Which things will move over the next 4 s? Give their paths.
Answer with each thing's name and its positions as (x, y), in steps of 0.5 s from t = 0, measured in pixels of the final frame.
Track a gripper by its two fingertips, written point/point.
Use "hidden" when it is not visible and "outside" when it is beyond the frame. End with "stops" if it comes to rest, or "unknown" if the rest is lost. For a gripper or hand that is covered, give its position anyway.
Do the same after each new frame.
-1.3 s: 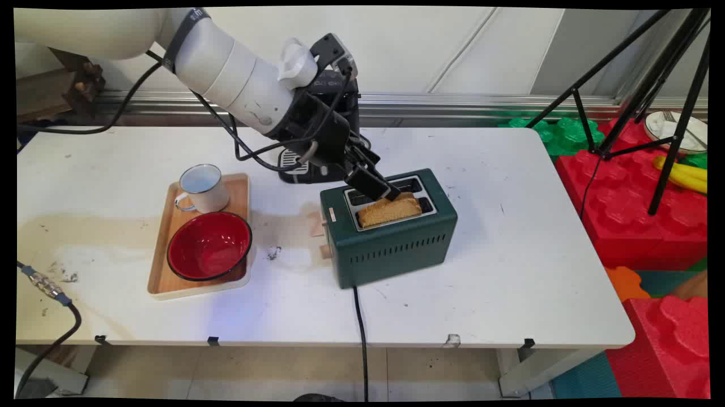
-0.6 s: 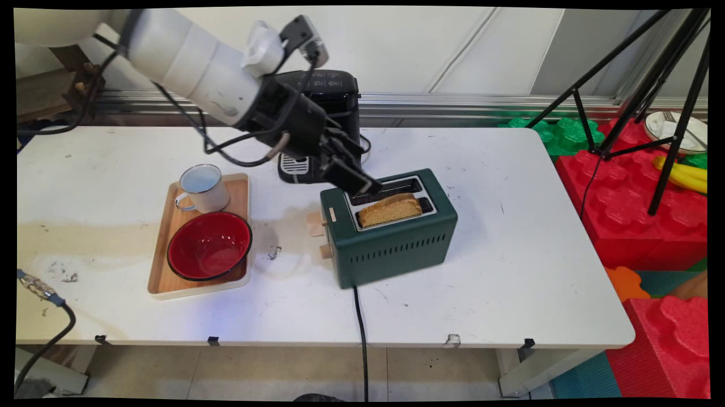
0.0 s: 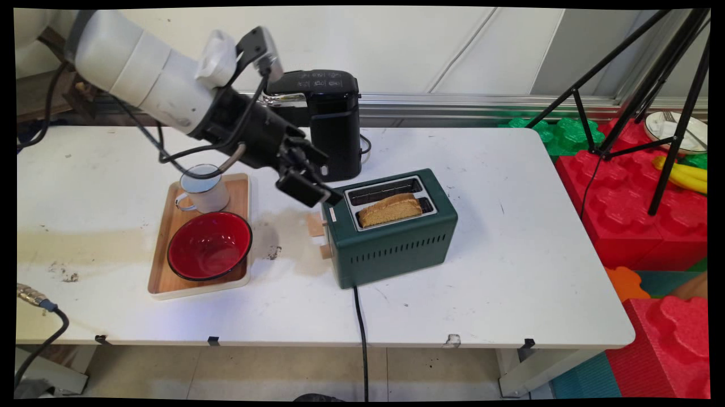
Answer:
beige toaster lever: (316, 226) (316, 226) (316, 226) (316, 228) (317, 230) (317, 232) (319, 237) (319, 241) (318, 243)
black robot gripper: (335, 203)/(341, 198) (316, 223)/(322, 217) (314, 226)/(319, 220) (316, 227)/(321, 221) (318, 228)/(323, 222) (320, 229)/(324, 223) (321, 233)/(326, 227) (320, 237)/(325, 231) (318, 240)/(323, 234)

